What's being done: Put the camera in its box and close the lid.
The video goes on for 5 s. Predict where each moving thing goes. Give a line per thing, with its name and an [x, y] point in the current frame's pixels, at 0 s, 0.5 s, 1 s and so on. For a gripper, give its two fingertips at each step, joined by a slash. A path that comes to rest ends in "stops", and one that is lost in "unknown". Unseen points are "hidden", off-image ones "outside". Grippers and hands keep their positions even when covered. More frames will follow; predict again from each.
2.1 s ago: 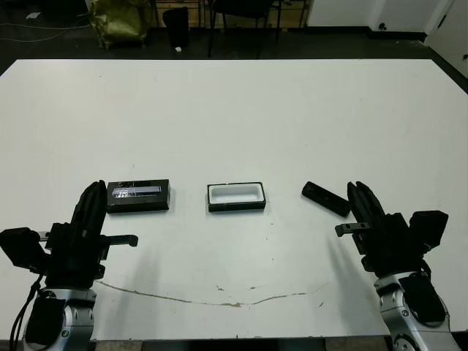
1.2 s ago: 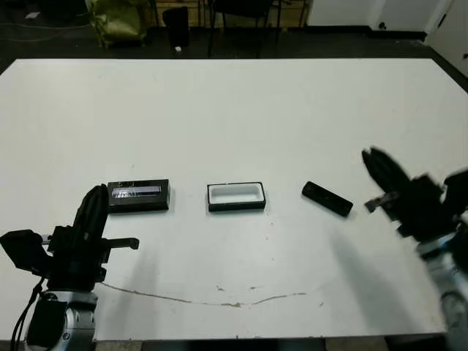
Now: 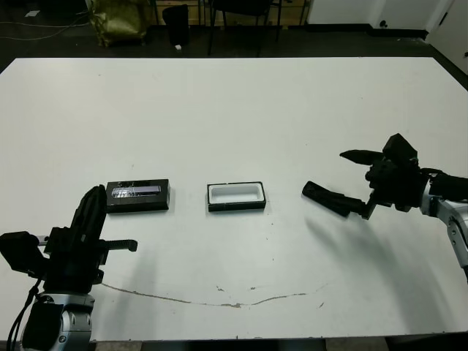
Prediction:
small black camera: [327, 199] [327, 199] [327, 199] [327, 197] [324, 186] [313, 163] [290, 155] [246, 168] [239, 175] [238, 180] [237, 184]
left gripper: [96, 186]/[102, 185] [98, 187]/[105, 186] [97, 187]/[104, 186] [97, 188]/[103, 186] [97, 188]/[104, 186] [99, 189]/[106, 187] [101, 190]/[108, 188] stops
right gripper: [315, 194]/[339, 154] [320, 209]/[341, 172] [318, 211]/[338, 180] [318, 203]/[331, 183] [315, 192]/[322, 176] [306, 171]/[312, 153] [284, 164]/[287, 145] [243, 178]/[242, 160] [237, 185]/[235, 166] [236, 189]/[235, 171] [236, 193]/[234, 174]

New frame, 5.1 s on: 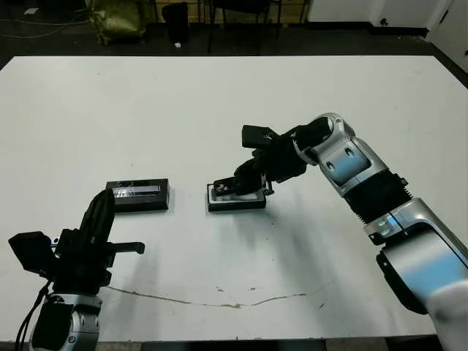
right gripper: [236, 194]/[234, 175] [237, 195]/[235, 176] [235, 196]/[233, 178] [233, 198]/[231, 179] [231, 199]/[230, 179] [231, 199]/[230, 180] [231, 199]/[230, 180] [230, 199]/[229, 180] [227, 199]/[229, 169] [226, 196]/[230, 152] [236, 184]/[240, 134]

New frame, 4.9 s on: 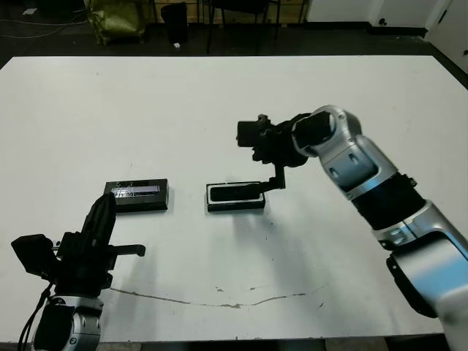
left gripper: [106, 194]/[113, 192] [105, 192]/[111, 191] [105, 193]/[112, 192] [106, 193]/[113, 192] [106, 192]/[112, 191] [105, 192]/[112, 190] [100, 186]/[106, 185] [93, 162]/[94, 156] [99, 125]/[88, 106] [133, 177]/[136, 129] [139, 193]/[148, 147]
right gripper: [234, 190]/[238, 140] [242, 161]/[248, 106] [237, 129]/[265, 98] [237, 157]/[242, 152] [238, 180]/[242, 175] [238, 189]/[242, 184] [264, 174]/[269, 169] [310, 154]/[315, 150] [336, 176]/[340, 173] [335, 179]/[340, 176] [342, 182]/[346, 179]

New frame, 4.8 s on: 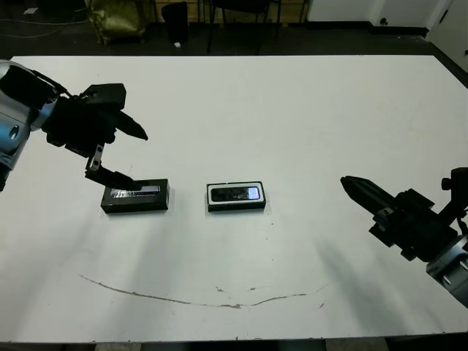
black box lid: [136, 196] [136, 196] [136, 196] [136, 196] [136, 196] [136, 196] [136, 196] [136, 196] [140, 193] [148, 172] [163, 162]
left gripper: [142, 188]/[148, 139] [134, 202]/[148, 160] [134, 213]/[147, 170] [137, 222]/[150, 178] [137, 226]/[150, 183] [134, 228]/[146, 185] [132, 227]/[141, 184] [126, 218]/[127, 184] [125, 212]/[124, 186] [137, 195]/[130, 168] [151, 186]/[143, 158]
right gripper: [341, 180]/[345, 176] [343, 186]/[347, 183] [341, 190]/[345, 187] [343, 193]/[348, 189] [346, 192]/[351, 189] [345, 193]/[351, 191] [347, 193]/[352, 190] [347, 197]/[352, 194] [346, 197]/[351, 194] [342, 199]/[347, 196] [336, 200]/[341, 197]

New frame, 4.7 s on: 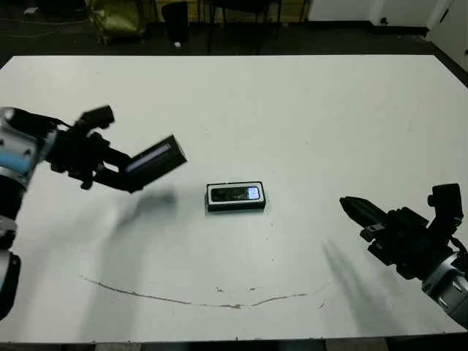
black box lid: [151, 164] [170, 161] [192, 160] [208, 166] [211, 176] [218, 180] [220, 184] [224, 187] [229, 189] [232, 190] [236, 191]
left gripper: [142, 188]/[132, 161] [157, 185]/[150, 156] [178, 184]/[171, 155] [195, 192]/[187, 164] [199, 201]/[192, 173] [205, 205]/[199, 177] [207, 208]/[201, 180] [211, 211]/[206, 183] [215, 212]/[211, 184] [219, 212]/[214, 184] [222, 213]/[218, 184]
right gripper: [340, 200]/[345, 197] [333, 201]/[338, 198] [328, 201]/[333, 198] [328, 201]/[333, 198] [326, 202]/[331, 199] [324, 205]/[329, 203] [321, 205]/[326, 202] [323, 205]/[328, 202] [323, 208]/[328, 205] [324, 209]/[329, 207] [326, 211]/[332, 208]

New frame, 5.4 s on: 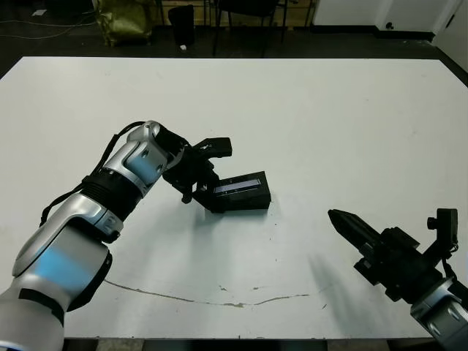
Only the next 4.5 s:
left gripper: [224, 213]/[221, 184] [225, 213]/[224, 185] [225, 214]/[225, 186] [225, 218]/[233, 182] [231, 220]/[240, 181] [240, 219]/[247, 181] [246, 215]/[248, 184] [244, 216]/[247, 183] [252, 216]/[252, 182] [259, 215]/[256, 173]

